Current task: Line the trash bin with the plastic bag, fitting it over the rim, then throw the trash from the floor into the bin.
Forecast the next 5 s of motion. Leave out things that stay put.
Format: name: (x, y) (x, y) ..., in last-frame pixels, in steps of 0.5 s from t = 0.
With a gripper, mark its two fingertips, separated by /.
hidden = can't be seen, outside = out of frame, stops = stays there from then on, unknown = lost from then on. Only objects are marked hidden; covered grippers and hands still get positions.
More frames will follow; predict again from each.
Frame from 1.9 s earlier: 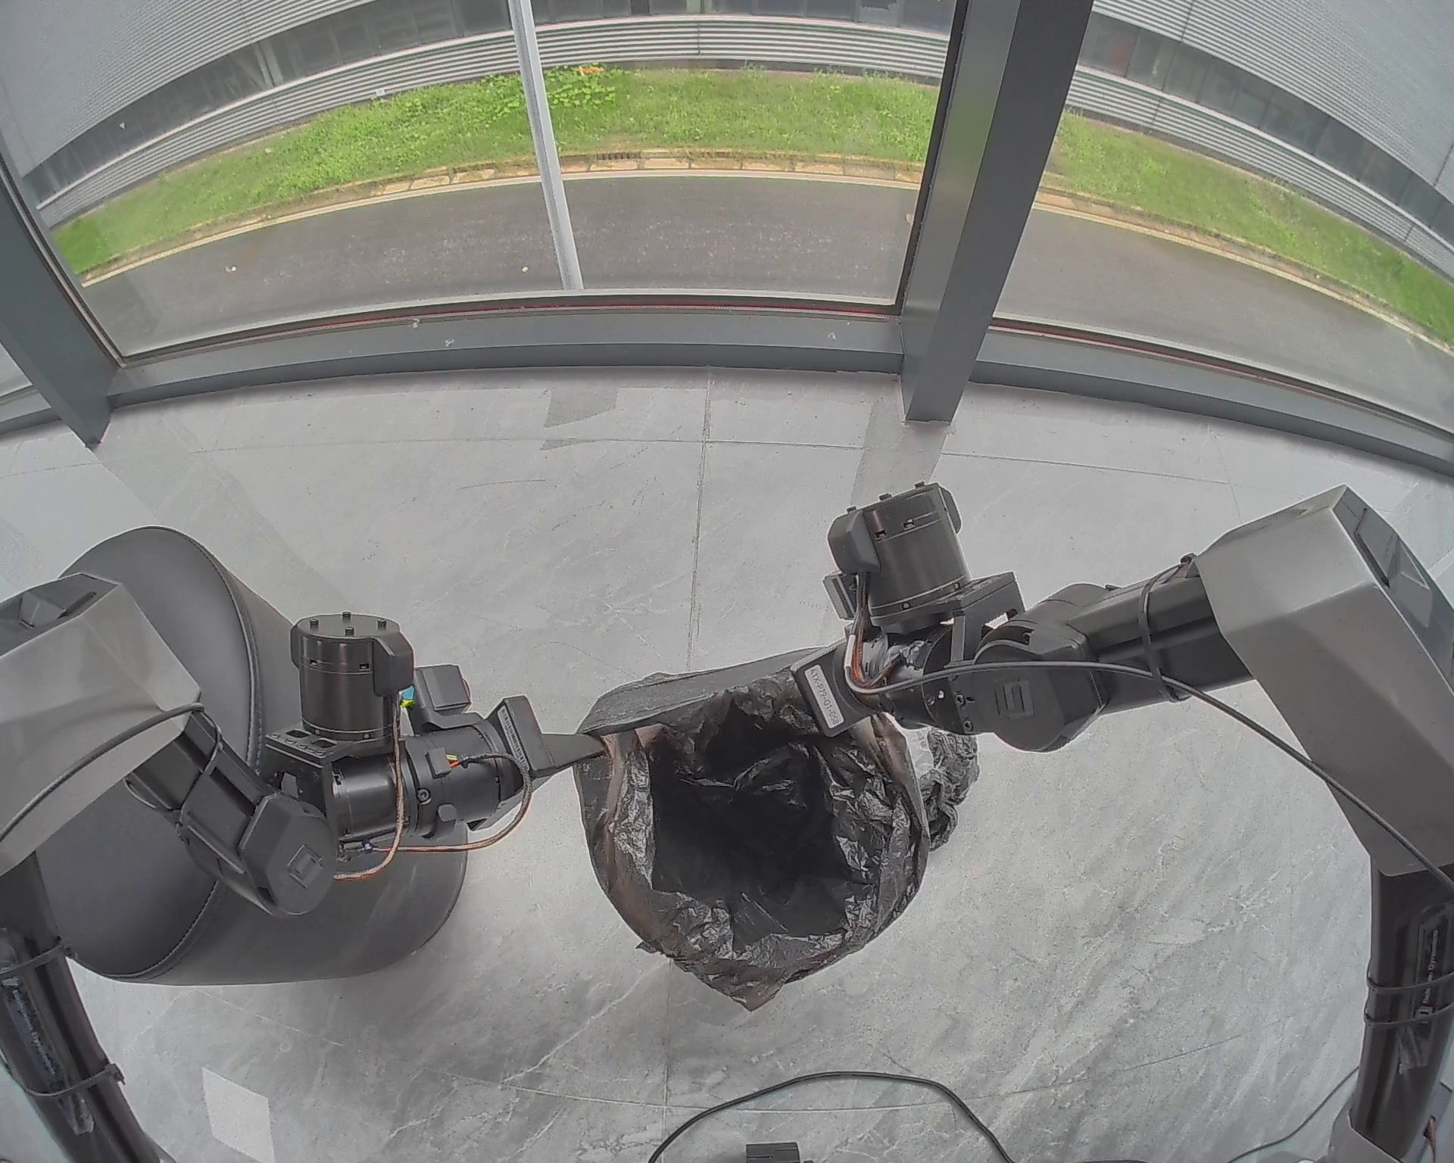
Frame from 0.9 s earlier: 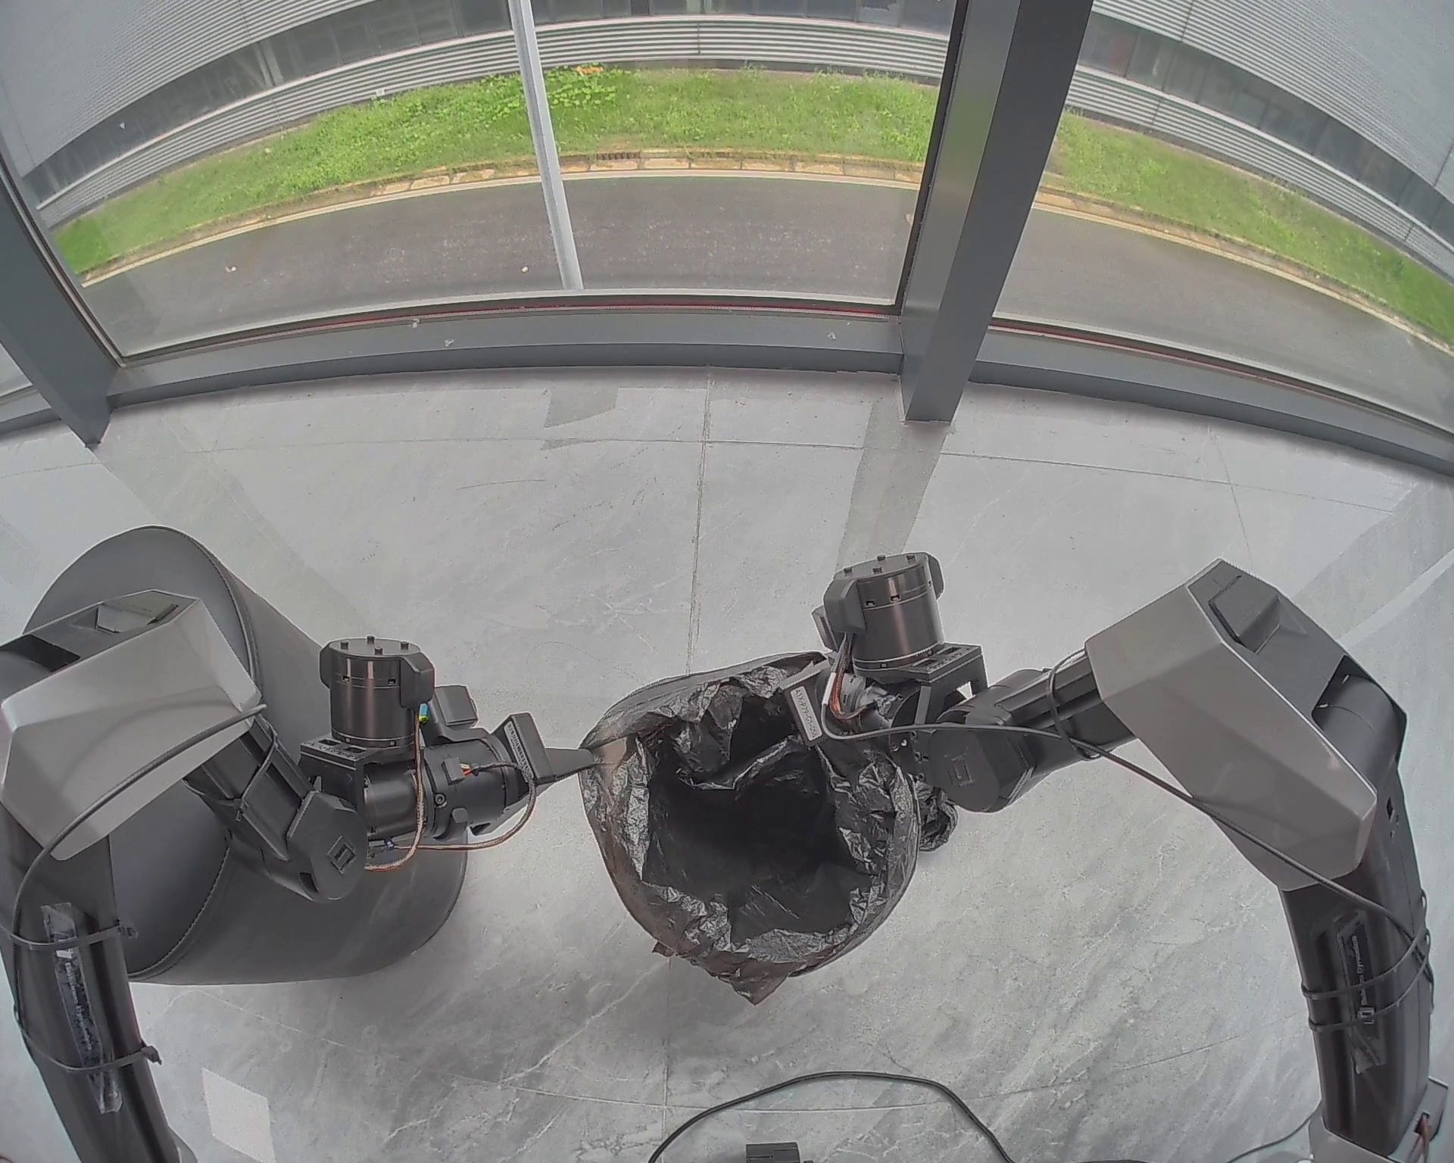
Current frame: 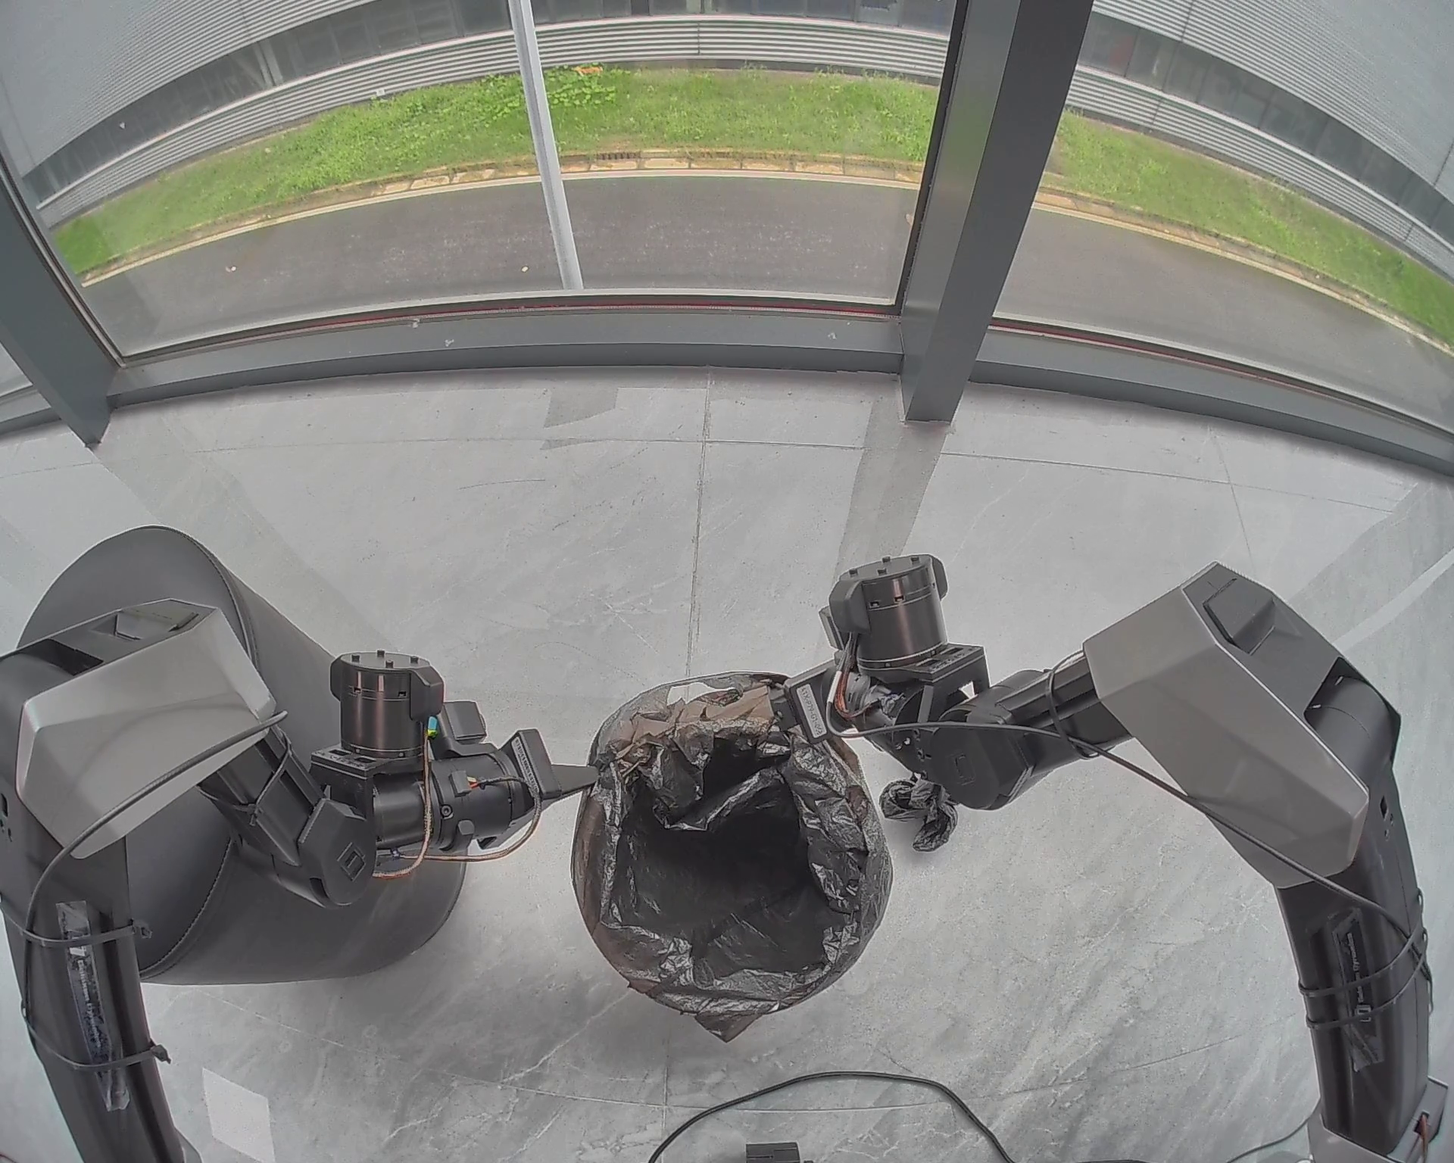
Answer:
robot's left gripper: (602, 767)/(605, 765) (593, 759)/(596, 757) (561, 756)/(624, 703) (549, 750)/(611, 695) (545, 743)/(608, 687) (554, 752)/(616, 695) (567, 770)/(630, 715) (571, 785)/(651, 748) (577, 797)/(661, 763) (581, 809)/(664, 777) (567, 792)/(642, 755)
robot's right gripper: (780, 689)/(881, 644) (784, 651)/(890, 611) (785, 647)/(892, 607) (786, 648)/(894, 620) (768, 685)/(879, 658) (713, 717)/(831, 695) (675, 800)/(796, 781) (893, 701)/(999, 705) (913, 681)/(1004, 687) (905, 720)/(993, 724) (889, 744)/(977, 746)

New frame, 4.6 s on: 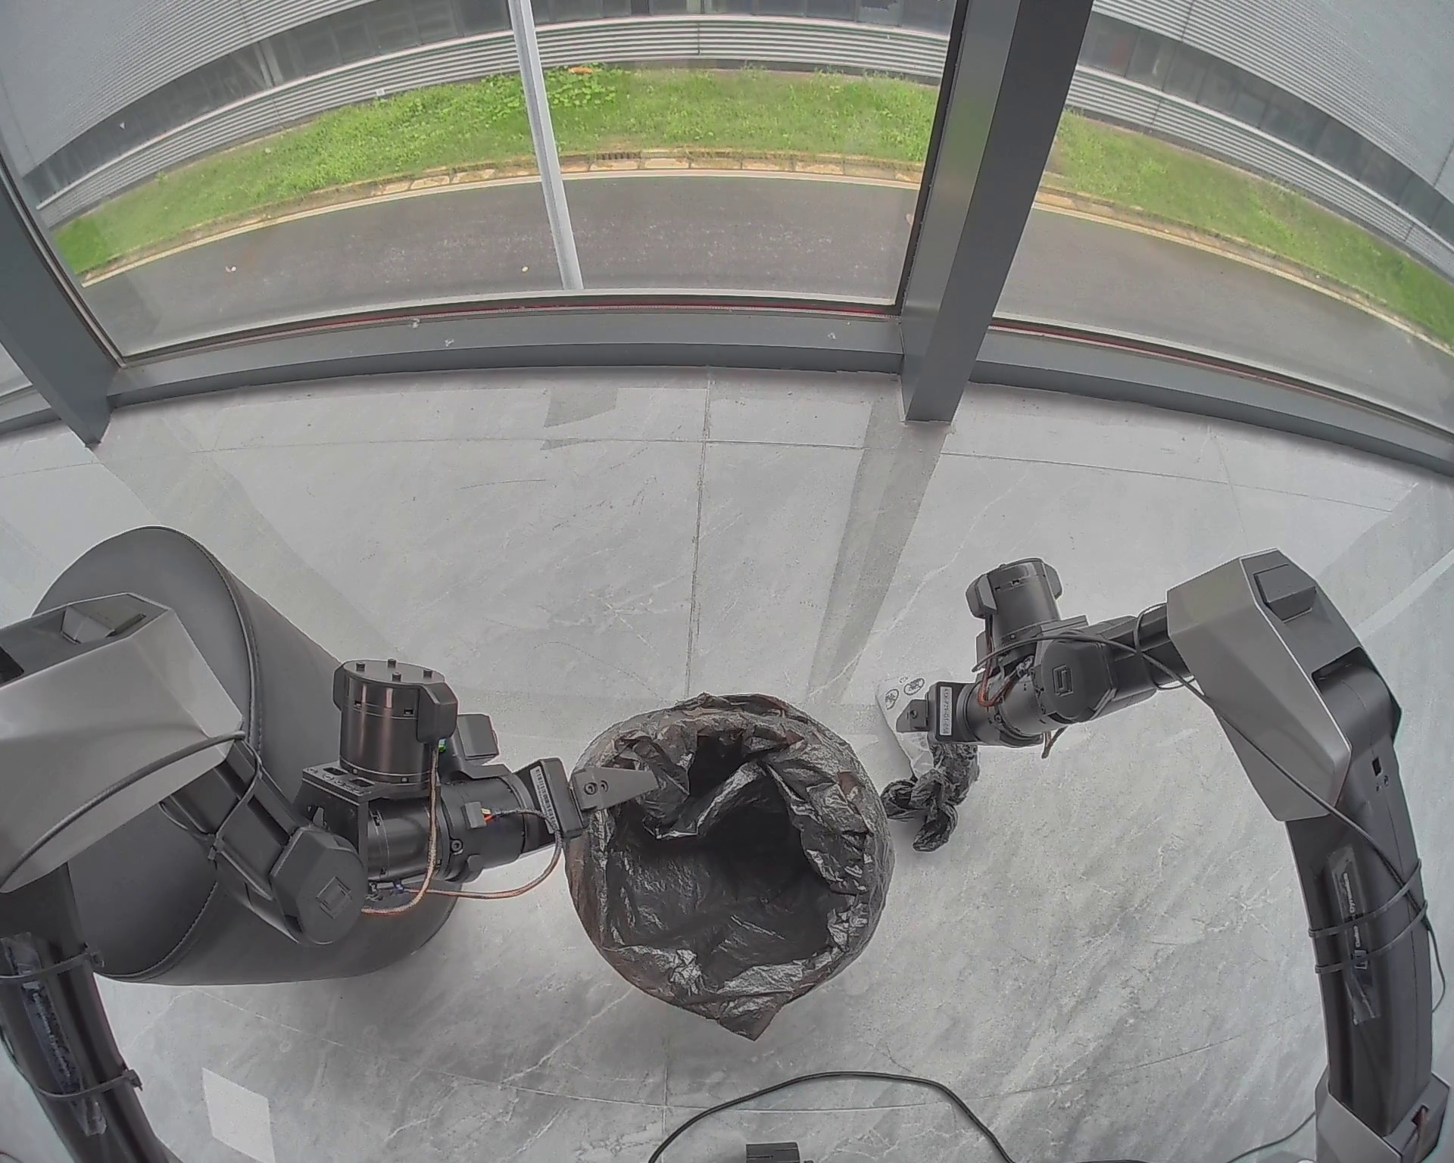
crumpled black and white plastic trash: (927, 763) (928, 765) (928, 768) (929, 770) (936, 772) (947, 775) (941, 797) stops
robot's right gripper: (905, 730)/(993, 734) (884, 748)/(972, 750) (892, 797)/(979, 797) (904, 849)/(981, 848) (946, 861)/(950, 861) (969, 841)/(973, 841) (928, 829)/(1020, 835) (929, 876)/(1018, 870) (965, 993)/(1051, 975) (935, 884)/(1022, 866) (901, 800)/(986, 764)

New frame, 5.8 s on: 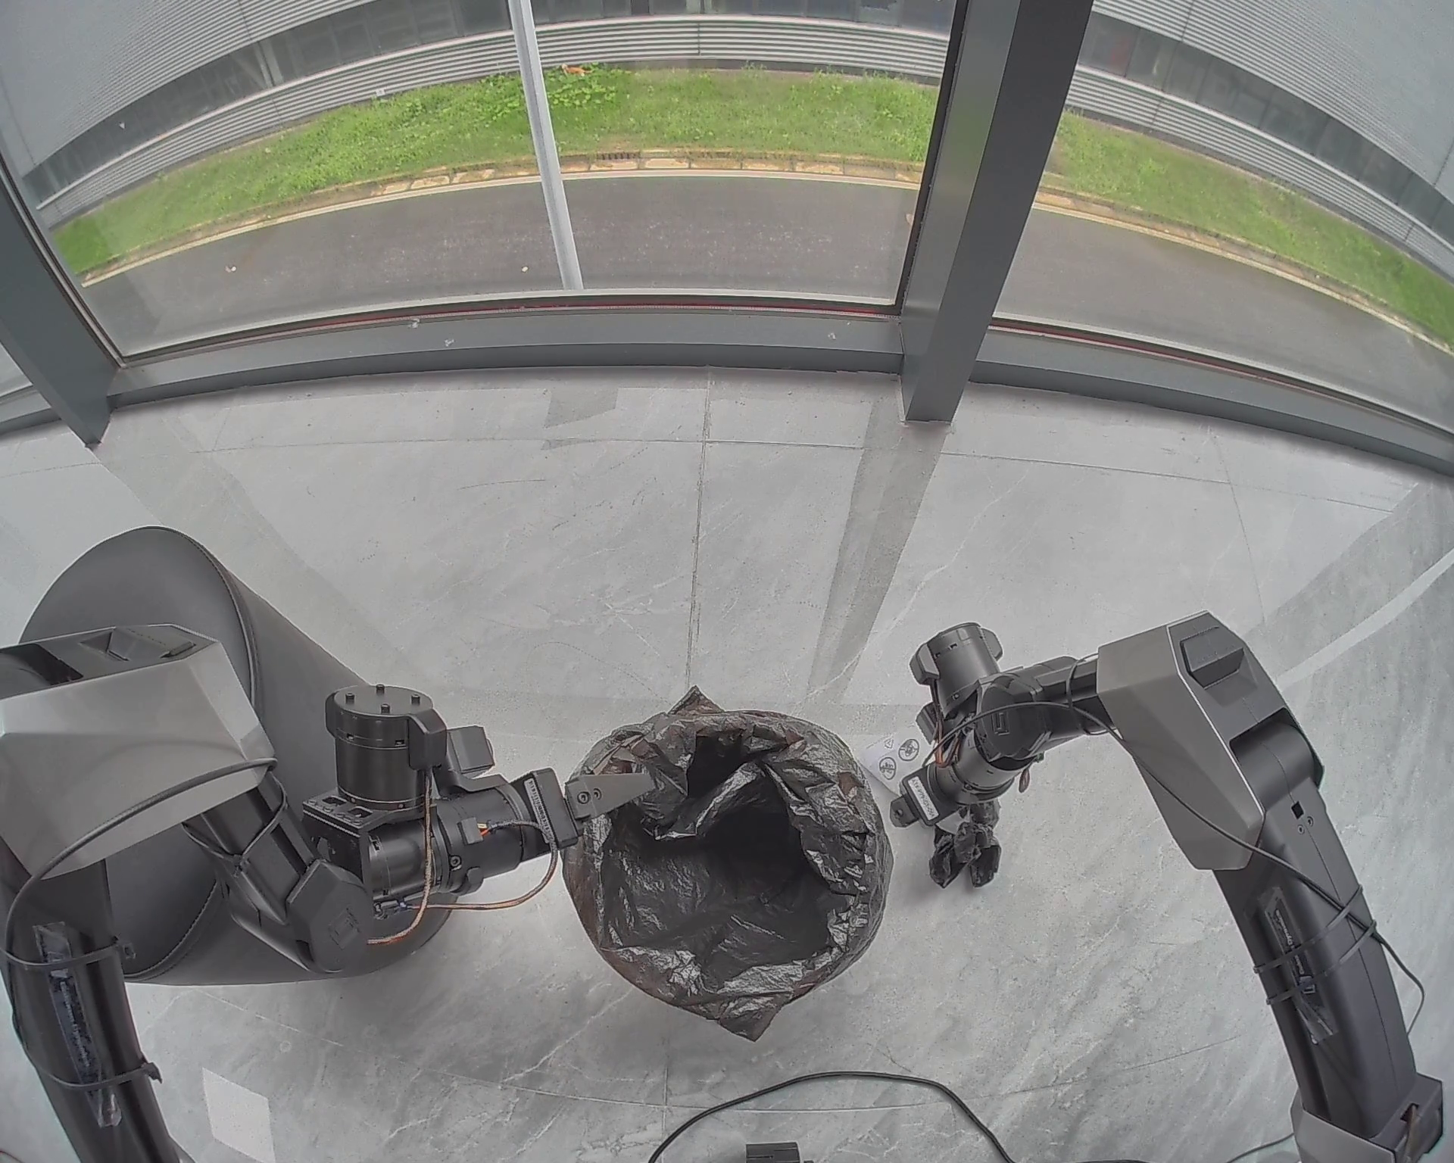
crumpled black and white plastic trash: (943, 802) (922, 822) (934, 804) (870, 702) (817, 759) (765, 815) (752, 861) (752, 872) (747, 887) stops
robot's right gripper: (899, 820)/(976, 777) (940, 825)/(959, 814) (958, 800)/(963, 797) (915, 696)/(922, 691) (872, 733)/(880, 726) (820, 827)/(828, 822) (743, 877)/(828, 832) (713, 873)/(827, 817) (685, 914)/(792, 872) (696, 930)/(798, 890) (663, 875)/(773, 835)

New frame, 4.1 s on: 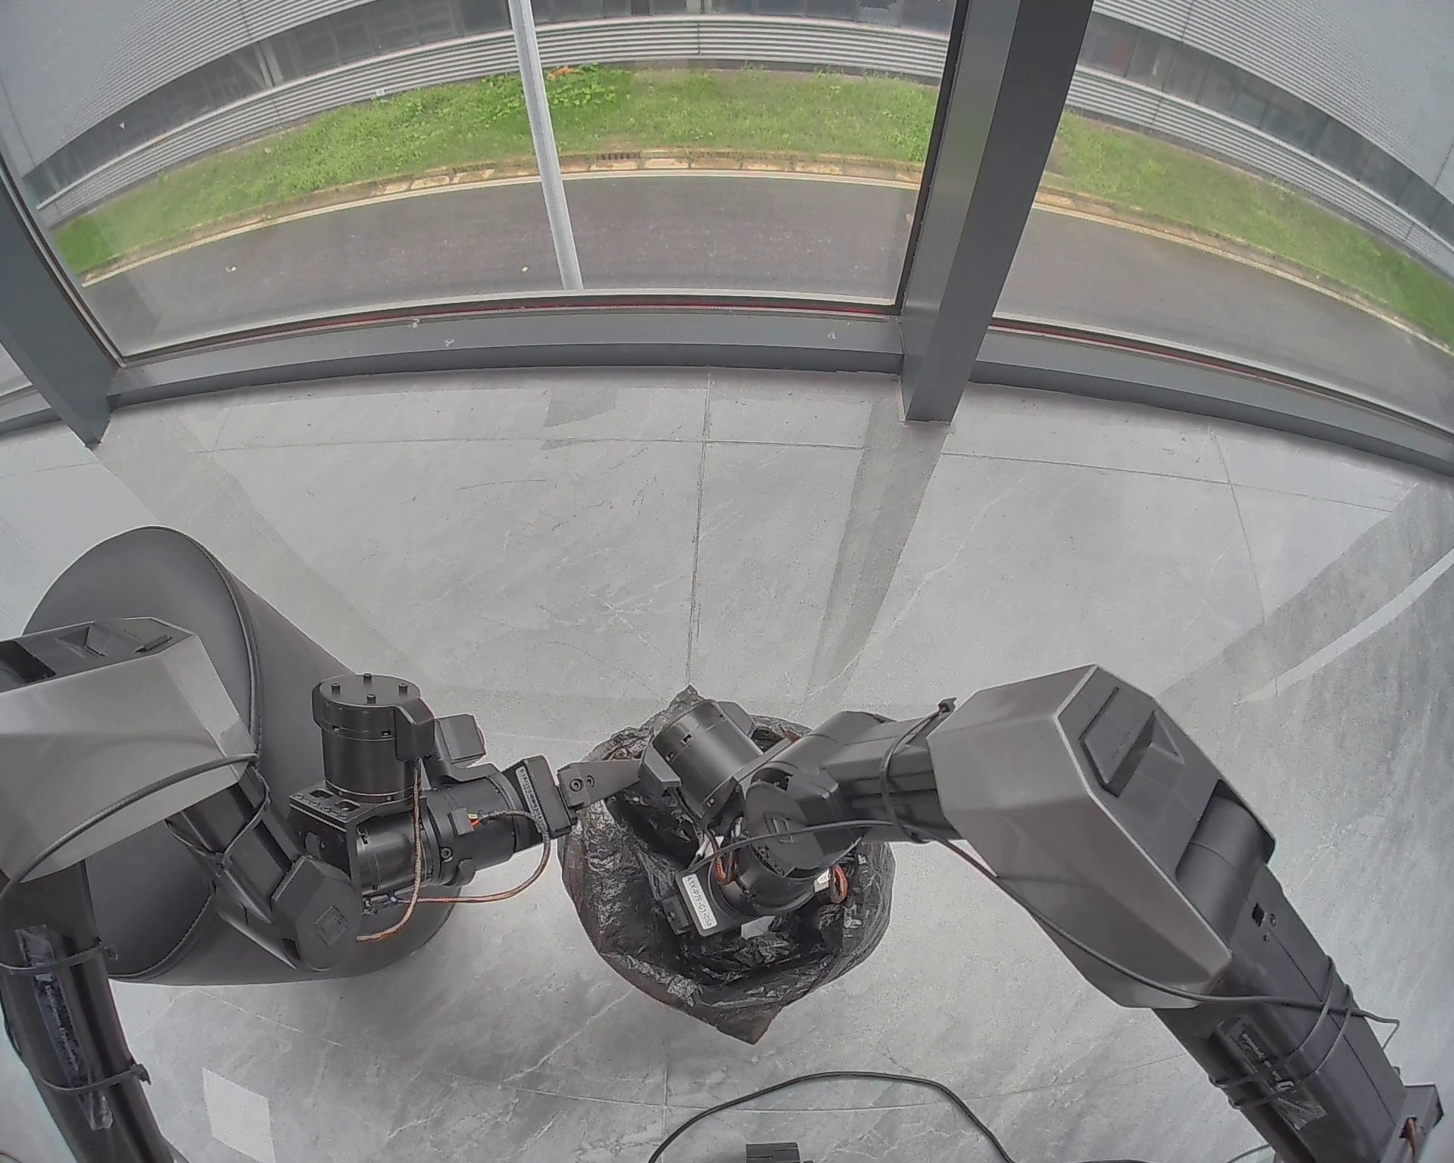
robot's left gripper: (576, 792)/(651, 758) (577, 796)/(651, 763) (578, 798)/(654, 765) (578, 800)/(652, 768) (579, 786)/(652, 754) (546, 728)/(618, 689) (438, 667)/(513, 608) (135, 785)/(237, 796) (5, 838)/(96, 876) outside/(89, 1002) (6, 934)/(96, 960)
robot's right gripper: (687, 923)/(792, 883) (691, 915)/(795, 874) (657, 881)/(765, 841) (657, 931)/(756, 890) (660, 926)/(761, 882) (660, 833)/(778, 780) (906, 937)/(1025, 834) (1154, 753)/(1284, 695) (1425, 760)/outside outside (1372, 975)/(1448, 918)

